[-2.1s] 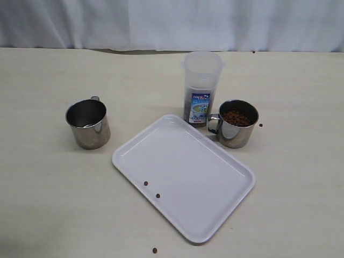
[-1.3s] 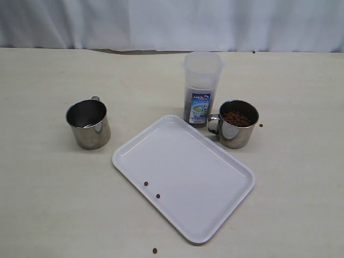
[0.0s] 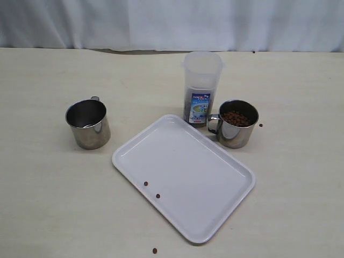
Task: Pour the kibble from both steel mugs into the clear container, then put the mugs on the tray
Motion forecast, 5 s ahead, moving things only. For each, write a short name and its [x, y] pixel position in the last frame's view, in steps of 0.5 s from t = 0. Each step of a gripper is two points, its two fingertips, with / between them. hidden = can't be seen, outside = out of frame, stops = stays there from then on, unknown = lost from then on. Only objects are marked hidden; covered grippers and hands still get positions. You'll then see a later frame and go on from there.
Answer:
robot's right gripper: outside outside outside outside outside outside [321, 138]/[323, 138] [284, 166]/[286, 165] [272, 169]/[281, 167] [252, 156]/[281, 146] [240, 152]/[267, 144]

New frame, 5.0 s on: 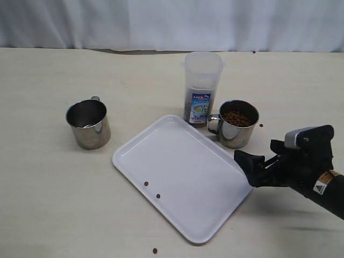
steel mug: [236, 124] [236, 124] [236, 124] [236, 123] [238, 122] [240, 119] [240, 118] [240, 118] [241, 118] [242, 117] [243, 116]
robot's right gripper: [240, 152]/[267, 144] [232, 142]/[257, 133] [225, 135]/[249, 126] [223, 130]/[246, 122] [224, 128]/[247, 121] [225, 121]/[249, 114] [224, 120]/[247, 113] [224, 120]/[247, 113] [224, 121]/[247, 114] [223, 125]/[246, 115] [224, 120]/[247, 111]

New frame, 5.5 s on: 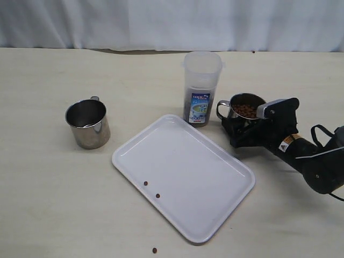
steel mug: [245, 114] [249, 83] [254, 52] [258, 20] [249, 21] [241, 19] [238, 18] [235, 20] [234, 19] [229, 22] [226, 21]
robot's right gripper: [227, 118]/[251, 110] [229, 117]/[250, 110] [265, 60]/[294, 51] [246, 37]/[274, 17] [245, 36]/[270, 11] [233, 43]/[253, 15] [232, 35]/[249, 4] [232, 37]/[245, 5] [231, 33]/outside [227, 36]/[237, 3] [225, 34]/[233, 1]

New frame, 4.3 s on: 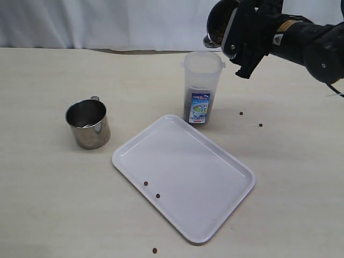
steel mug: [230, 23] [227, 20] [224, 23] [223, 21] stops
robot's right gripper: [227, 38]/[238, 6] [226, 33]/[235, 0] [223, 33]/[230, 0] [222, 28]/outside [223, 28]/outside [224, 27]/outside [224, 25]/outside [225, 25]/outside [224, 22]/outside stops

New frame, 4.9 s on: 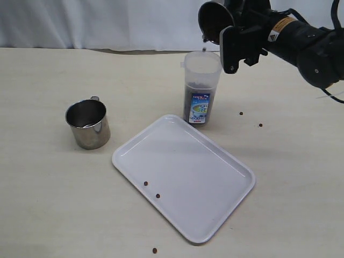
steel mug: [220, 20] [219, 20] [218, 19] [217, 19] [216, 18] [214, 18] [212, 19] [210, 22] [207, 22] [204, 24] [203, 26]
robot's right gripper: [225, 21]/outside [224, 21]/outside [224, 18]/outside [224, 15]/outside [223, 14]/outside [220, 11]/outside [219, 12]/outside [218, 12]/outside [210, 8]/outside [212, 13]/outside [196, 12]/outside

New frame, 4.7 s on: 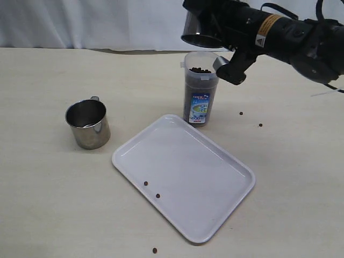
steel mug: [203, 25] [202, 26] [201, 27] [206, 23] hidden [320, 28] [269, 107] [239, 151] [226, 160] [222, 163] [223, 162]
robot's right gripper: [207, 16]/[188, 2] [199, 14]/[178, 1] [204, 19]/[182, 9] [212, 15]/outside outside [315, 25]/outside [242, 120]/[269, 104] [215, 171]/[233, 152] [203, 174]/[218, 153] [206, 174]/[221, 154] [209, 172]/[224, 152]

